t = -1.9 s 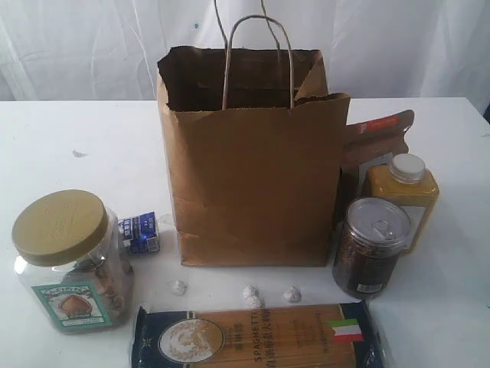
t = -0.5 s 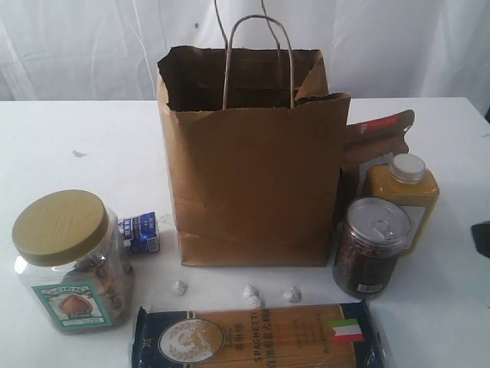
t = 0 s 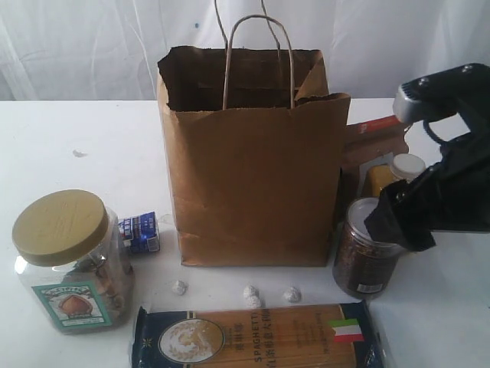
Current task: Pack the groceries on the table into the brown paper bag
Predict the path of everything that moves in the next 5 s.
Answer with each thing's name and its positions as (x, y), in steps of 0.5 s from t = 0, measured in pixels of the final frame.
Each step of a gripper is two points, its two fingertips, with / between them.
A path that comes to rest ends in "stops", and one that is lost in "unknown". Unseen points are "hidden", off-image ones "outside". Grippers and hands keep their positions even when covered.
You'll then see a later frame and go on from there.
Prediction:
brown paper bag: (253, 159) (253, 159) (253, 159) (253, 159) (253, 159) (253, 159) (252, 159) (249, 161) (241, 167) (238, 172) (245, 175)
clear can of dark grains: (370, 248) (370, 248) (370, 248) (370, 248) (378, 253) (412, 162) (360, 83) (312, 29) (277, 76) (265, 112) (261, 140)
robot's right gripper: (371, 230)/(431, 208) (351, 240)/(420, 213) (343, 244)/(407, 216) (340, 243)/(387, 223) (347, 241)/(397, 222) (385, 136)/(448, 113) outside (270, 5)/outside (236, 69)/(284, 49) (227, 104)/(272, 86) (224, 139)/(266, 121)

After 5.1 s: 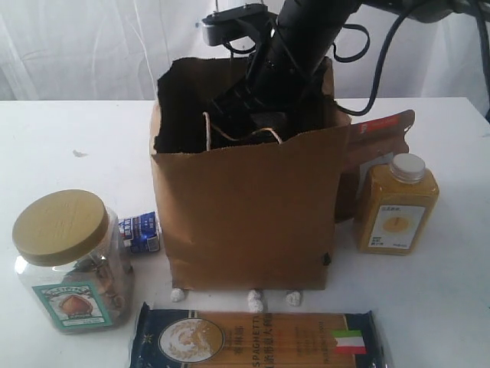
brown paper bag: (247, 176) (247, 176) (247, 176) (247, 176) (247, 175) (247, 175) (249, 175) (249, 175) (250, 174) (254, 166) (261, 142)
robot's right gripper: (224, 144)/(266, 125) (225, 148)/(266, 130) (219, 148)/(271, 125) (220, 120)/(278, 94) (248, 62)/(288, 44) (260, 37)/(305, 15) (317, 14)/outside (309, 57)/(347, 26) (284, 74)/(312, 44) (283, 71)/(284, 70) (276, 53)/(277, 53)

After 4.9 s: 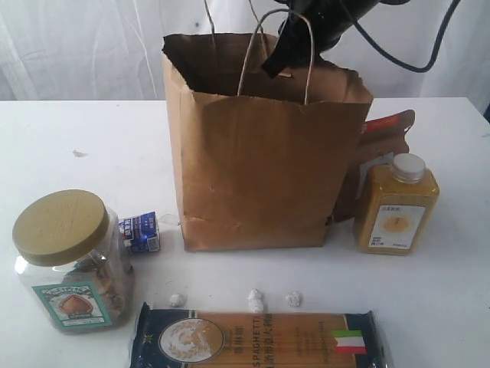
brown paper bag: (261, 143) (259, 137) (259, 138) (260, 135) (268, 159) (282, 201) (285, 209) stops
robot's right gripper: (278, 58)/(278, 58) (272, 49)/(272, 48) (257, 63)/(277, 45) (270, 27)/outside outside (298, 24)/outside outside outside (328, 16)/outside (318, 61)/(351, 41) (309, 98)/(337, 78)

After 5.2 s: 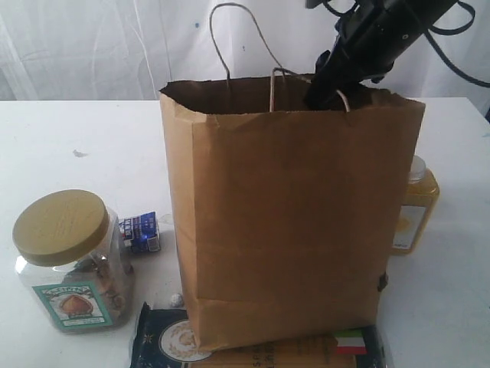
brown paper bag: (287, 209) (282, 205) (288, 206) (290, 208) (292, 209) (289, 207) (288, 207) (286, 206) (280, 190) (248, 122) (242, 118)
robot's right gripper: (307, 105)/(326, 91) (287, 48)/(287, 48) (261, 9)/(261, 9) (286, 43)/(310, 28) (302, 73)/(335, 51) (331, 45)/(368, 22) (333, 73)/(368, 50) (312, 110)/(341, 89) (292, 92)/(292, 92) (286, 44)/(286, 44) (276, 38)/(276, 38)

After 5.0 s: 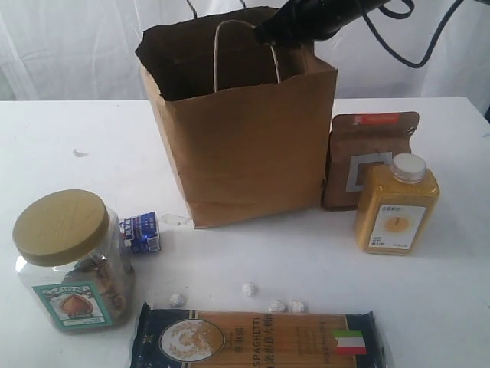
brown paper bag: (242, 118) (248, 126) stops
yellow bottle with white cap: (396, 206) (396, 206) (396, 206) (396, 206) (396, 206) (396, 206) (396, 206) (394, 208) (387, 219) (383, 225) (394, 114)
robot's right gripper: (276, 38)/(276, 38) (262, 74)/(299, 57) (282, 52)/(322, 33) (320, 27)/(367, 6) (416, 84)/(472, 61) (424, 200)/(468, 164) (423, 193)/(453, 152) (397, 204)/(415, 165) (368, 224)/(386, 198) (358, 228)/(382, 210) (385, 93)/(424, 75)

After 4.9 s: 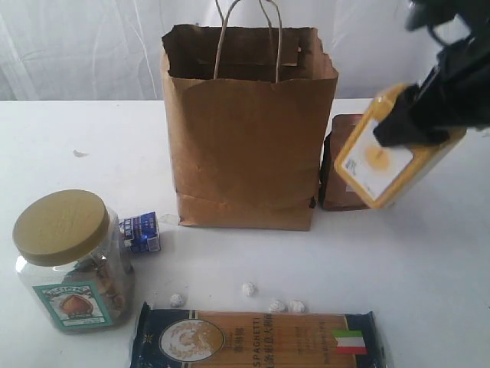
brown paper bag: (248, 127) (248, 127) (248, 127) (245, 130) (244, 132) (256, 143) (271, 156) stops
yellow bottle with white cap: (401, 143) (366, 0) (309, 8) (291, 52) (283, 95) hidden hidden hidden hidden hidden hidden
robot's right gripper: (377, 140)/(412, 123) outside outside (259, 36)/(296, 17) (257, 94)/(289, 75) (244, 89)/(290, 61) (241, 82)/(286, 55) (288, 39)/(339, 5) (328, 134)/(377, 96) (296, 177)/(326, 149) (292, 165)/(322, 137)

